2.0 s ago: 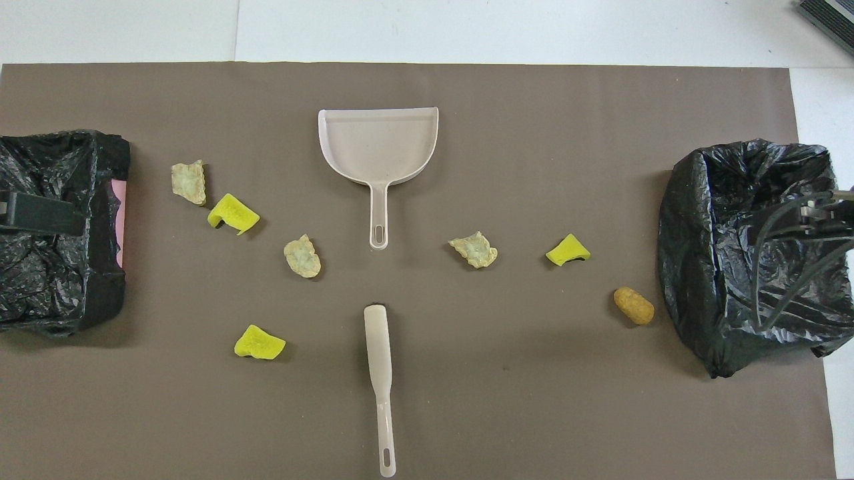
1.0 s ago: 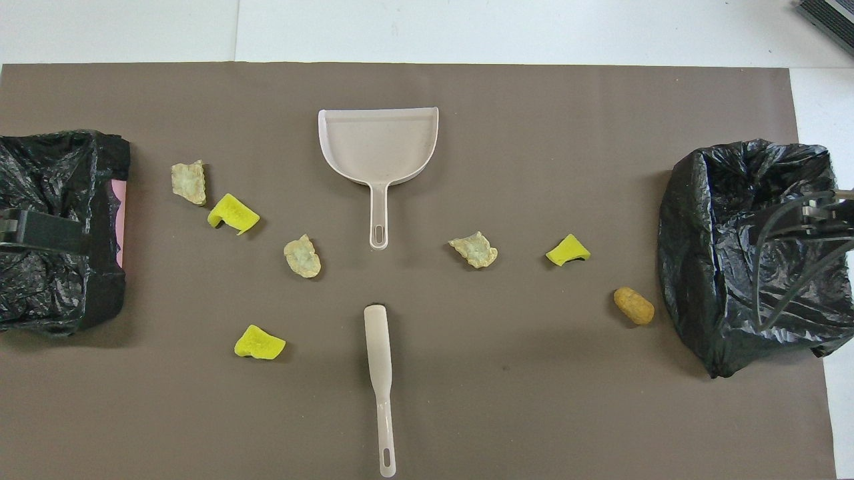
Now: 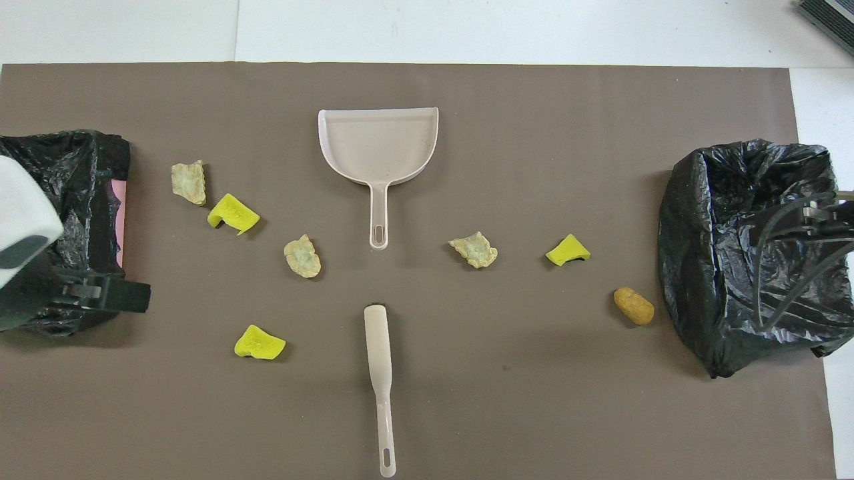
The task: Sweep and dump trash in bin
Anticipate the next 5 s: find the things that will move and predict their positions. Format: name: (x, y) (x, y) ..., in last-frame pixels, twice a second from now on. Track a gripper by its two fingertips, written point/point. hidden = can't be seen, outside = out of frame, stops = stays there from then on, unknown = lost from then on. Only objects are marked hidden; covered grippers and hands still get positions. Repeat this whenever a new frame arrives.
beige hand brush: (380, 389) (380, 389) (380, 389) (380, 389) (380, 389) (379, 391) (369, 392) (313, 378) (225, 325) (152, 260) (141, 220)
robot's left gripper: (135, 295)/(51, 287) (264, 335)/(192, 329) (354, 368)/(292, 364) (391, 400)/(337, 399) (404, 416)/(356, 416) (389, 418)/(374, 418) (381, 426)/(367, 426) (318, 413)/(303, 411) (229, 361)/(213, 359) (143, 291)/(127, 289) (136, 250)/(121, 248)
robot's right gripper: (830, 243)/(755, 236) (815, 234)/(741, 229) (723, 209)/(658, 208) (606, 196)/(547, 192) (510, 206)/(458, 195) (441, 215)/(393, 204) (419, 218)/(376, 208) (412, 213)/(368, 206) (402, 218)/(363, 214) (395, 218)/(371, 216) (400, 209)/(383, 209)

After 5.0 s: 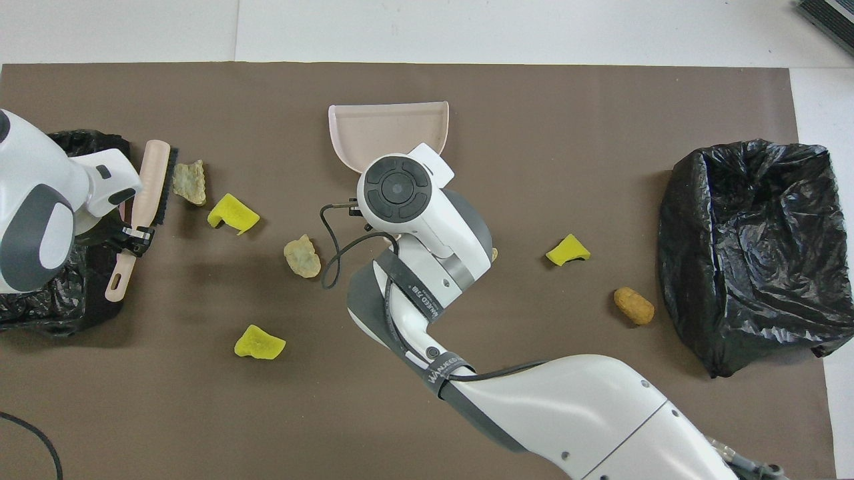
beige dustpan: (390, 161) (407, 153) (412, 205) (414, 257) (404, 263) (398, 262) (398, 261) (400, 265) (401, 278) (394, 295) (394, 300)
beige hand brush: (141, 220) (150, 232) (207, 255) (226, 265) (214, 253) (227, 263) (304, 296) (324, 323) (291, 356) (252, 389) (223, 408)
pale squarish crumpled scrap: (190, 181) (193, 183) (246, 205) (270, 218) (269, 219) (268, 219) (345, 241) (365, 253) (363, 271) (357, 289) (358, 292)
notched yellow sponge piece: (233, 213) (236, 214) (278, 222) (301, 228) (303, 228) (303, 228) (375, 262) (406, 275) (414, 285) (408, 301) (408, 307)
pale oval crumpled scrap: (303, 256) (303, 256) (303, 256) (306, 257) (307, 257) (307, 257) (348, 282) (368, 298) (381, 318) (377, 336) (374, 339)
robot's left gripper: (136, 250)/(121, 248) (144, 261)/(129, 259) (203, 284)/(189, 281) (225, 295)/(210, 292) (214, 280)/(199, 278) (224, 289)/(210, 288) (307, 323)/(293, 321) (336, 352)/(322, 350) (303, 378)/(288, 381) (263, 410)/(248, 417) (240, 428)/(225, 436)
robot's right gripper: (400, 209)/(384, 209) (435, 199)/(418, 203) (461, 233)/(446, 244) (477, 269)/(470, 285) (471, 263)/(468, 280) (465, 259)/(462, 276) (465, 261)/(462, 278) (470, 260)/(468, 276) (475, 254)/(477, 270) (464, 269)/(467, 285) (467, 280)/(468, 296)

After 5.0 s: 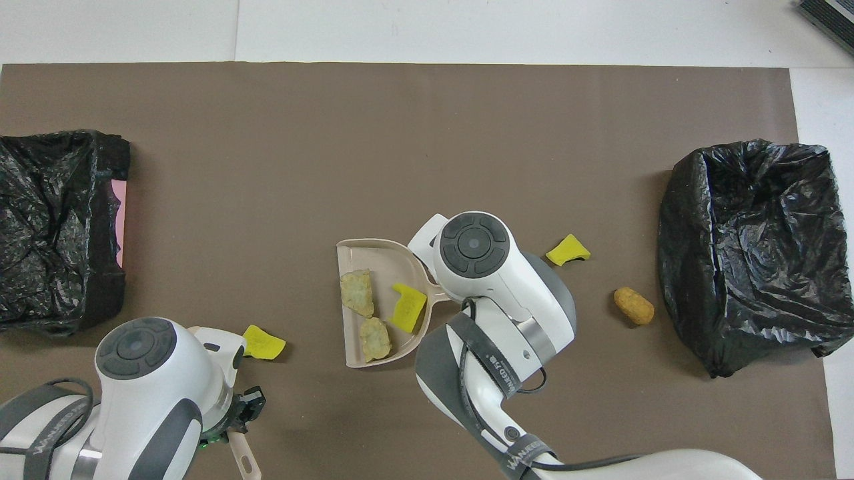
beige dustpan: (394, 300) (392, 301) (387, 297) (383, 293) (397, 287) (453, 261) (534, 239) (635, 222) (743, 217) (817, 246) (823, 267)
beige hand brush: (223, 408) (250, 380) (313, 352) (342, 346) (322, 344) (321, 349) (342, 378) (370, 414) (391, 432) stops
pale squarish crumpled scrap: (358, 292) (355, 293) (351, 288) (357, 281) (366, 274) (422, 248) (499, 226) (596, 209) (701, 203) (790, 229) (794, 248)
notched yellow sponge piece: (408, 307) (406, 309) (401, 305) (399, 294) (409, 285) (466, 258) (544, 235) (641, 218) (749, 211) (840, 233) (846, 244)
pale oval crumpled scrap: (374, 339) (371, 340) (366, 336) (384, 325) (391, 319) (448, 294) (529, 272) (629, 257) (737, 253) (831, 279) (833, 296)
rounded yellow sponge piece: (260, 343) (274, 340) (329, 332) (359, 326) (362, 320) (418, 295) (497, 274) (594, 259) (701, 255) (790, 280) (797, 295)
robot's left gripper: (240, 427)/(225, 436) (267, 401)/(254, 409) (330, 372)/(317, 378) (363, 368)/(350, 374) (338, 369)/(324, 374) (329, 366)/(315, 370) (351, 411)/(336, 413) (383, 457)/(368, 458) (401, 474)/(387, 476) (398, 476)/(384, 477) (413, 466)/(367, 466)
robot's right gripper: (467, 280)/(468, 297) (466, 282)/(467, 299) (462, 284)/(462, 301) (460, 287)/(459, 304) (469, 285)/(468, 302) (523, 260)/(522, 278) (615, 228)/(616, 246) (728, 214)/(730, 232) (844, 200)/(846, 219) outside outside

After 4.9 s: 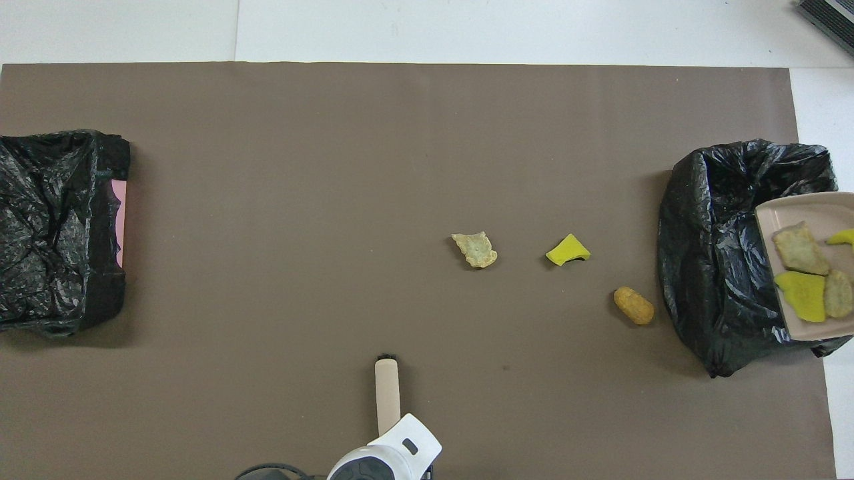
beige dustpan: (822, 265) (829, 277) (834, 280) (841, 280) (838, 278) (821, 264) (747, 229) (633, 199) (546, 187) (469, 186) (416, 198)
pale squarish crumpled scrap: (801, 249) (755, 239) (732, 233) (729, 232) (729, 232) (729, 232) hidden (729, 232) stops
notched yellow sponge piece: (847, 241) (841, 257) (817, 264) (800, 270) (789, 283) (795, 283) (795, 283) hidden hidden (795, 283) (795, 283)
pale oval crumpled scrap: (839, 293) (797, 311) (777, 314) (772, 312) (771, 312) (771, 312) (771, 312) hidden hidden (771, 312) (771, 312)
rounded yellow sponge piece: (802, 296) (770, 290) (761, 277) (763, 271) (762, 271) (763, 271) hidden hidden hidden (763, 271) (763, 271)
robot's left gripper: (409, 470)/(370, 471) (398, 403)/(341, 398) (326, 296)/(262, 289) (209, 228)/(137, 216) (108, 238)/(25, 228) (91, 231)/(7, 222) (70, 229)/outside (64, 229)/outside stops
robot's right gripper: outside outside outside outside outside outside outside (719, 248)/(705, 263) (586, 250)/(569, 258) (498, 245)/(480, 247) (418, 259)/(401, 258)

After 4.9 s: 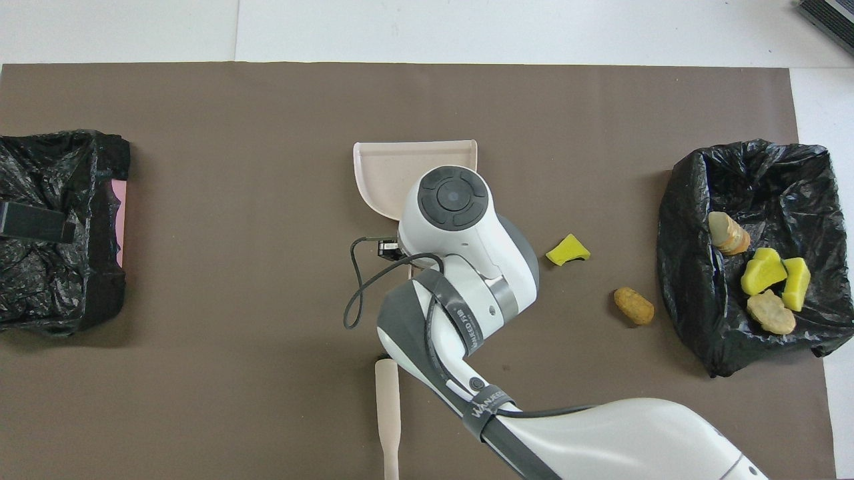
beige hand brush: (388, 429) (388, 429) (388, 429) (388, 429) (388, 429) (388, 429) (388, 429) (393, 429) (404, 415) (462, 369) (524, 313)
robot's left gripper: (62, 233)/outside (62, 233)/outside (99, 220)/(16, 211) (235, 218)/(168, 205) (330, 236)/(272, 225) (403, 256)/(350, 250) (425, 270)/(376, 265) (410, 267)/(393, 266) (397, 258)/(392, 257) (398, 265)/(380, 261) (407, 268)/(373, 259)
robot's right gripper: (425, 257)/(408, 257) (430, 246)/(387, 244) (438, 285)/(384, 286) (426, 378)/(372, 385) (425, 439)/(371, 444) (426, 460)/(377, 464) (420, 471)/(380, 476) (410, 470)/(386, 472) (404, 456)/(389, 457) (462, 406)/(448, 405) (529, 341)/(514, 339)

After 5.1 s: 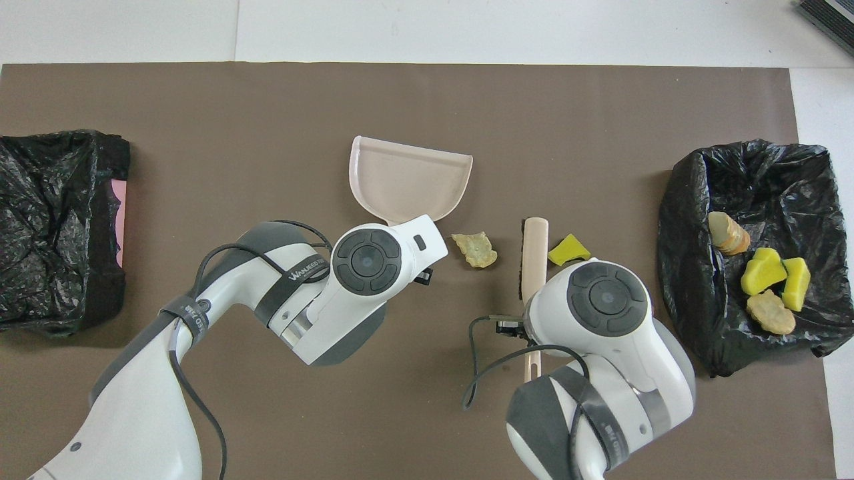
beige dustpan: (407, 200) (413, 196) (418, 195) (418, 193) (429, 198) (424, 199) (395, 212) (391, 230) (384, 252) (384, 261) (387, 261)
beige hand brush: (534, 304) (625, 294) (654, 330) (648, 362) (603, 334) (554, 300) (571, 279) (621, 265) (616, 268) (555, 278) (520, 283)
pale jagged crumpled scrap: (474, 249) (474, 249) (474, 249) (474, 249) (474, 249) (474, 249) (470, 269) (471, 281) (463, 279) stops
small yellow sponge piece: (568, 249) (568, 249) (568, 249) (568, 249) (568, 249) (539, 224) (536, 215) (536, 215) (536, 215) (513, 216) (488, 219)
brown nugget: hidden hidden (634, 305) (632, 305) (582, 281) (533, 251) (526, 247) (526, 247) (525, 247) (511, 249) (490, 249)
robot's left gripper: (407, 268)/(374, 259) (392, 260)/(384, 257) (389, 255)/(383, 252) (404, 263)/(370, 245) (396, 257)/(381, 248) (384, 254)/(371, 242) (330, 243)/(324, 226) (325, 247)/(323, 229) (314, 264)/(313, 246) (311, 284)/(309, 267) (319, 293)/(315, 276)
robot's right gripper: (538, 331)/(524, 330) (631, 316)/(616, 315) (668, 362)/(652, 358) (656, 393)/(641, 389) (608, 364)/(594, 360) (559, 327)/(546, 325) (581, 306)/(566, 306) (632, 287)/(618, 288) (627, 291)/(613, 291) (568, 303)/(554, 303) (498, 322)/(485, 323)

